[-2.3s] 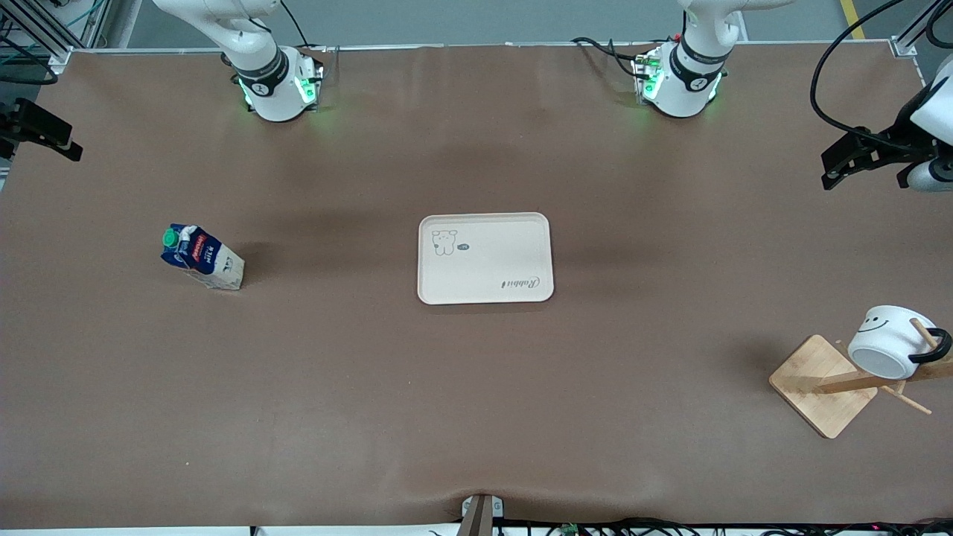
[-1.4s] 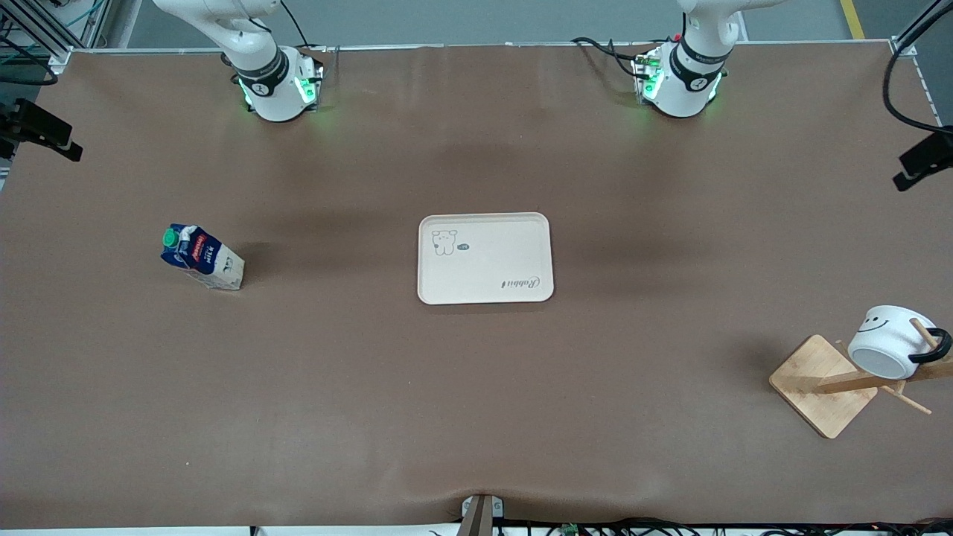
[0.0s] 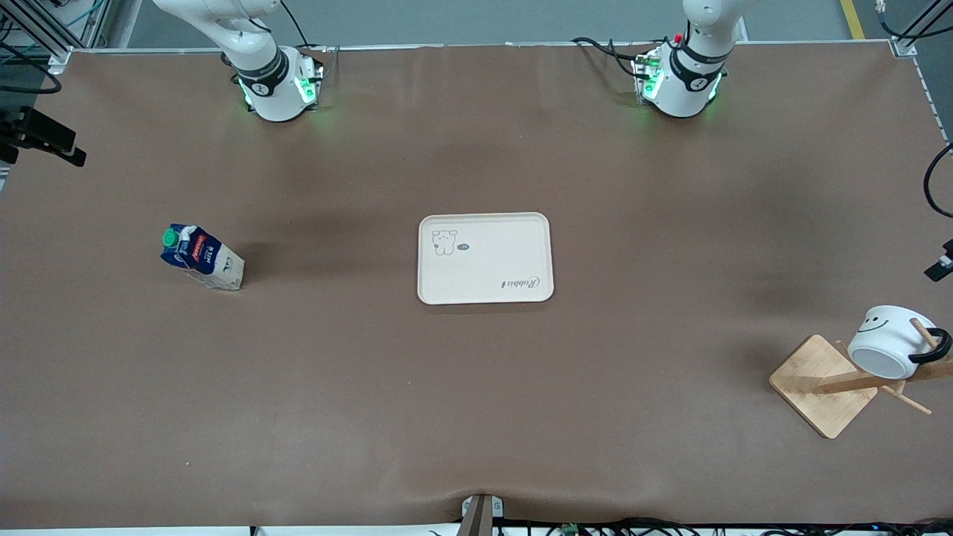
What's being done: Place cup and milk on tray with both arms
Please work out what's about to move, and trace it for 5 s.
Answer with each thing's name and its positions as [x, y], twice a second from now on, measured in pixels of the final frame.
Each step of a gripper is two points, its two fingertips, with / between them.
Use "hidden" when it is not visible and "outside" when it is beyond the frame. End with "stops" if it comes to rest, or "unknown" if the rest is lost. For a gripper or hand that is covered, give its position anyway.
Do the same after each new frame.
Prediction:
blue and white milk carton: [203, 258] [203, 258] [203, 258] [203, 258] [203, 258] [203, 258] [203, 258] [204, 257] [209, 256] [191, 258] [175, 260]
white smiley mug: [895, 342] [895, 342] [895, 342] [895, 342] [897, 342] [896, 337] [882, 315] [854, 293] [770, 271] [664, 263] [576, 258]
robot's left gripper: [933, 277]/outside [918, 286]/[948, 300] [906, 302]/[937, 318] [893, 316]/[923, 330] [893, 330]/[915, 340] [893, 335]/[899, 337] [883, 327]/[886, 329] [848, 286]/[851, 287] [750, 273]/[754, 272] [642, 265]/[645, 263] [551, 256]/[555, 254]
robot's right gripper: [19, 158]/[82, 161] [35, 175]/[95, 177] [29, 201]/[88, 196] [70, 235]/[115, 233] [127, 245]/[169, 248] [140, 245]/[183, 247] [157, 246]/[198, 248] [165, 248]/[205, 249] [181, 245]/[204, 246] [163, 240]/[185, 241] [138, 250]/[163, 250]

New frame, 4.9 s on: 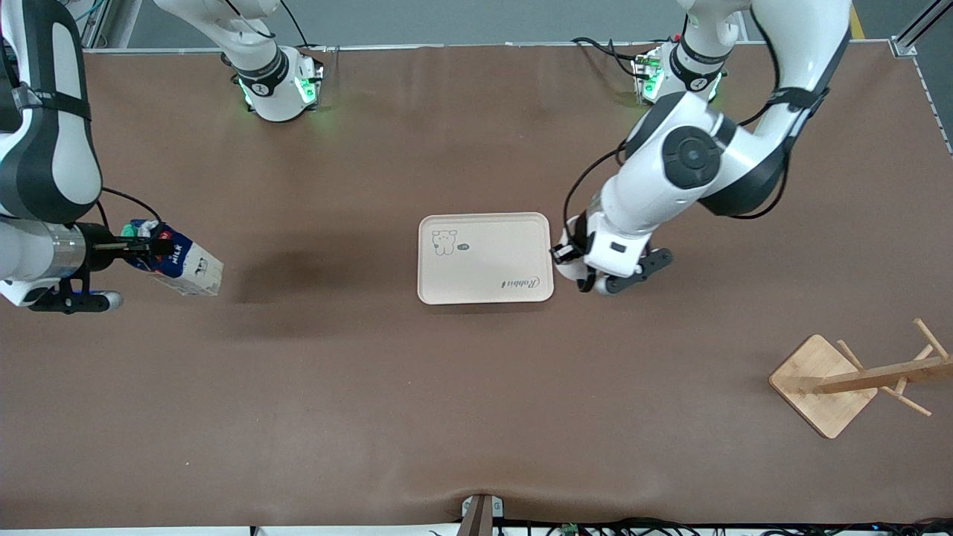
blue and white milk carton: [176, 259] [171, 265] [189, 260] [195, 257] [194, 256] [192, 257] [229, 256] [309, 258] [382, 264] [423, 259] [440, 253]
white smiley mug: [576, 258] hidden hidden hidden hidden [530, 253] stops
robot's left gripper: [562, 258]/[566, 256] [529, 252]/[532, 250] [513, 245]/[516, 243] [513, 255]/[516, 253] [508, 268]/[521, 255] [543, 304]/[572, 271] [662, 302]/[700, 270] [770, 283]/[821, 261] [830, 248]/[893, 231] [849, 223]/[917, 207] [862, 190]/[932, 178]
robot's right gripper: [142, 247]/[166, 247] [137, 252]/[162, 252] [150, 248]/[174, 248] [164, 244]/[189, 245] [163, 244]/[188, 245] [162, 244]/[187, 246] [180, 248]/[205, 248] [287, 237]/[313, 238] [375, 253]/[398, 255] [403, 245]/[426, 247] [426, 237]/[449, 238]

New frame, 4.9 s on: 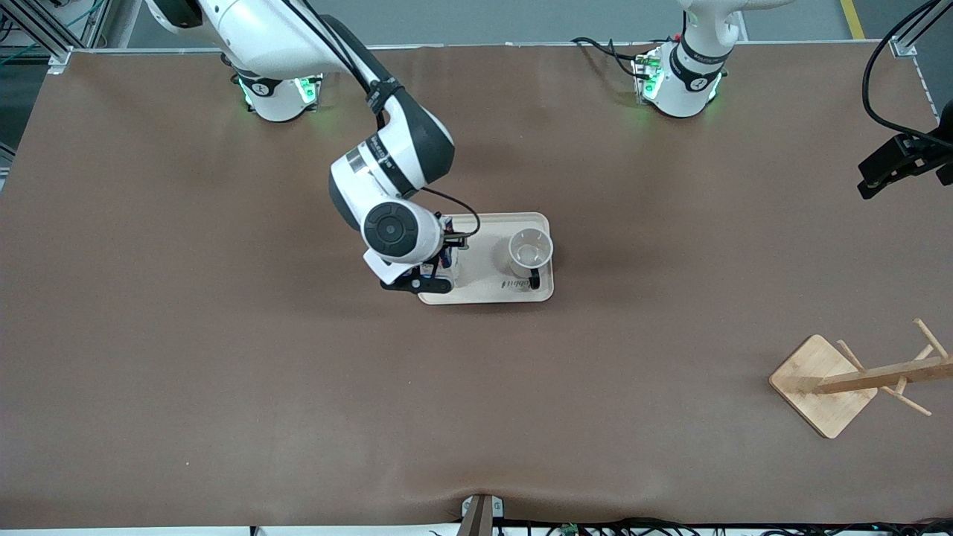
robot's left gripper: [865, 193]/[936, 180] [856, 169]/[921, 159] [854, 164]/[920, 156] [852, 166]/[917, 157] [850, 166]/[915, 157] [850, 166]/[915, 157] [846, 168]/[910, 160] [845, 168]/[910, 160] [845, 168]/[909, 160] [823, 166]/[888, 161] [820, 166]/[885, 160]
robot's right gripper: [424, 238]/[446, 240] [429, 236]/[452, 237] [430, 231]/[463, 232] [425, 232]/[467, 233] [429, 236]/[472, 236] [433, 239]/[476, 239] [399, 249]/[447, 252] [276, 240]/[327, 253] [153, 193]/[211, 207] [58, 151]/[126, 161] outside/[63, 164]

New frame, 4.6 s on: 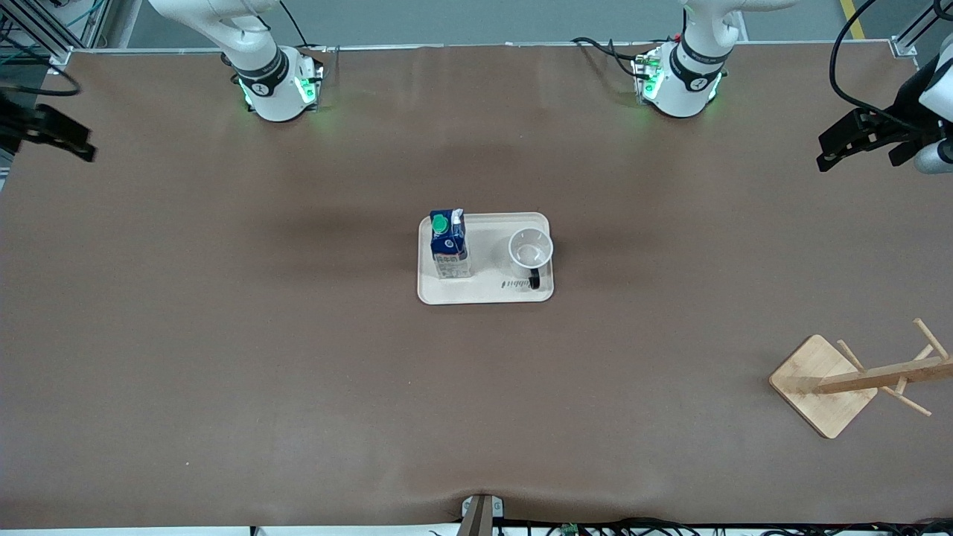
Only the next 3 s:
robot's right gripper: [19, 146]/[88, 155] [4, 159]/[64, 167] [17, 154]/[75, 161] stops

